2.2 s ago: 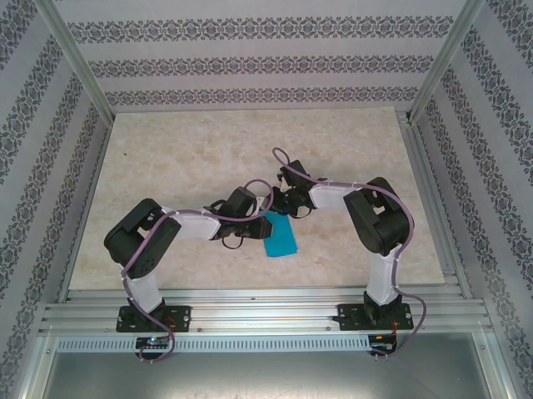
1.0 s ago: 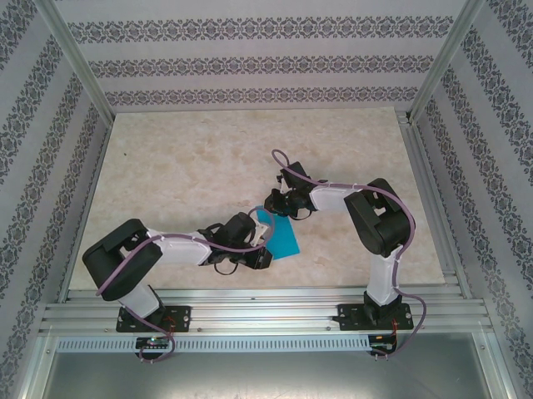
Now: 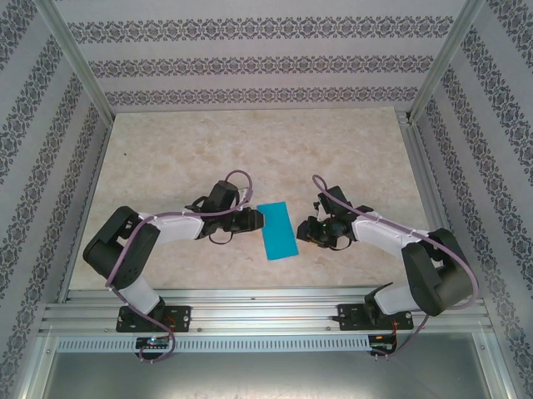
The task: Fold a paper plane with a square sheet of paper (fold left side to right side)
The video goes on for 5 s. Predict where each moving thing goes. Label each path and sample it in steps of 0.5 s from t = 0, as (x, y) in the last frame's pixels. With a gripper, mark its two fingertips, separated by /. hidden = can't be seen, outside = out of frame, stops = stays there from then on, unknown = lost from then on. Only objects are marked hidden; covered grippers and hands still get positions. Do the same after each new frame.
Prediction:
robot's left gripper: (258, 225)/(264, 223) (262, 229)/(267, 227) (262, 228)/(268, 227) (261, 228)/(267, 227) (261, 228)/(267, 227) (261, 228)/(267, 227) (261, 228)/(267, 227) (261, 228)/(267, 227) (258, 221)/(267, 222) (270, 246)/(281, 255) (276, 248)/(290, 259)
robot's right gripper: (298, 238)/(306, 241) (292, 246)/(300, 249) (290, 248)/(297, 251) (290, 246)/(296, 248) (291, 243)/(297, 245) (292, 245)/(300, 247) (288, 247)/(296, 250) (290, 245)/(295, 247) (290, 244)/(290, 244) (285, 239)/(286, 239) (285, 240)/(286, 241)

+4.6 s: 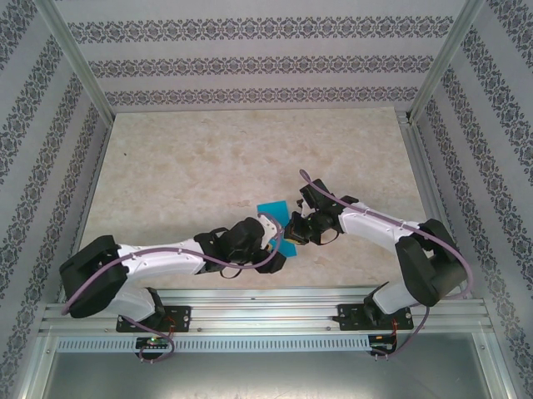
robot's left gripper: (271, 249)/(283, 259) (277, 247)/(290, 257) (275, 249)/(285, 258) (269, 249)/(281, 259) (276, 245)/(287, 256) (278, 250)/(284, 256) (282, 252)/(283, 252) (275, 250)/(275, 250) (269, 241)/(269, 241) (266, 242)/(267, 242) (264, 242)/(265, 243)
robot's right gripper: (285, 240)/(286, 240) (286, 240)/(287, 240) (284, 240)/(285, 241) (283, 239)/(284, 240) (284, 240)/(285, 241) (284, 240)/(285, 242) (283, 240)/(286, 242) (286, 232)/(293, 238) (289, 235)/(292, 237) (282, 246)/(284, 247) (285, 252)/(287, 253)

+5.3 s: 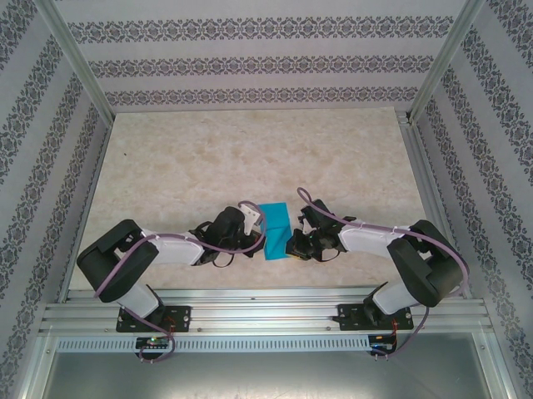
robot's right gripper: (286, 254)/(288, 255) (286, 254)/(288, 255) (286, 254)/(288, 255) (286, 254)/(288, 255) (281, 238)/(284, 240) (271, 237)/(273, 238) (271, 237)/(273, 238) (271, 239)/(273, 240) stops

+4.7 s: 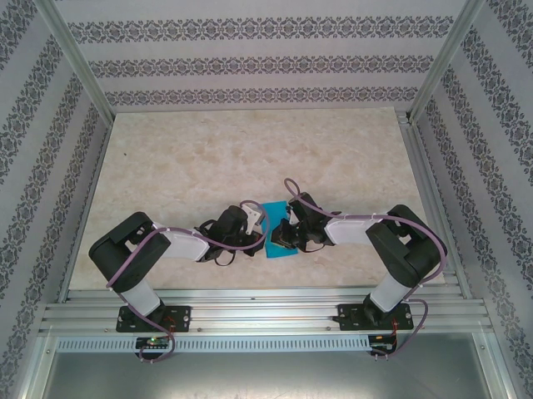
robot's left gripper: (264, 240)/(264, 240) (258, 233)/(264, 236) (268, 246)/(271, 247) (270, 254)/(273, 254) (272, 256)/(274, 256) (272, 256)/(273, 257) (273, 256)/(274, 256) (274, 256)/(274, 256) (274, 256)/(275, 257) (274, 257)/(274, 257) (268, 262)/(268, 263)
robot's right gripper: (271, 242)/(273, 243) (271, 242)/(273, 243) (271, 242)/(272, 243) (271, 242)/(272, 243) (273, 243)/(274, 244) (276, 241)/(276, 241) (283, 233)/(283, 233) (293, 216)/(293, 216) (283, 240)/(283, 240) (280, 240)/(280, 241) (278, 241)/(278, 241)

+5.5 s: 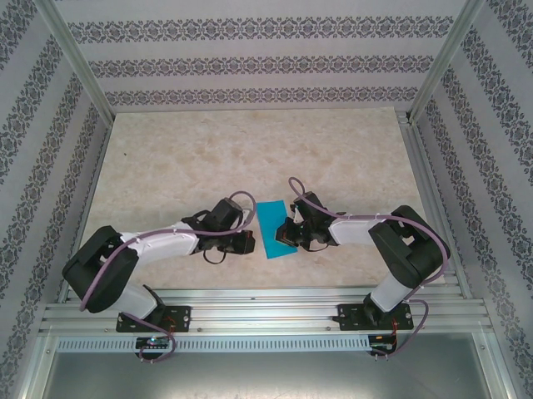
blue folded paper: (277, 229) (277, 228) (277, 227) (277, 227) (279, 228) (278, 229) (277, 228) (277, 228) (277, 228) (277, 227) (281, 197)
robot's left gripper: (253, 249)/(254, 249) (271, 234)/(271, 234) (269, 236)/(269, 236) (270, 236)/(270, 236) (270, 236)/(270, 236) (270, 236)/(271, 236) (258, 207)/(268, 207) (242, 230)/(255, 227) (242, 229)/(255, 226) (237, 229)/(250, 226) (229, 213)/(245, 208)
robot's right gripper: (276, 239)/(277, 240) (276, 239)/(277, 240) (279, 236)/(280, 237) (273, 248)/(273, 248) (272, 252)/(273, 252) (277, 258)/(279, 259) (296, 226)/(302, 231) (289, 229)/(294, 233) (282, 228)/(286, 231) (279, 225)/(280, 226) (288, 195)/(288, 195)

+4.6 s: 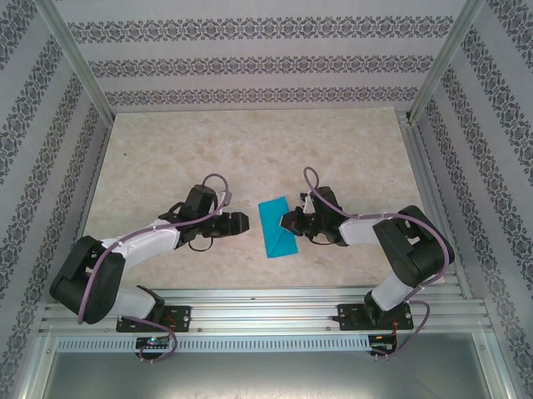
blue folded paper: (277, 227) (281, 190) (282, 161) (277, 164) (268, 173) (260, 186) (260, 197) (260, 209) stops
robot's left gripper: (235, 229)/(249, 225) (232, 206)/(246, 202) (255, 183)/(260, 183) (271, 188)/(273, 188) (267, 193)/(267, 193) (237, 220)/(238, 220) (253, 217)/(254, 218) (256, 217)/(271, 224) (211, 208)/(231, 202) (209, 209)/(227, 200) (209, 210)/(226, 200)
robot's right gripper: (279, 224)/(279, 224) (291, 186)/(291, 186) (288, 164)/(288, 164) (283, 166)/(283, 166) (301, 168)/(304, 169) (353, 198)/(364, 203) (359, 213)/(371, 218) (349, 212)/(361, 218) (285, 209)/(295, 215) (271, 208)/(279, 216) (265, 206)/(272, 213)

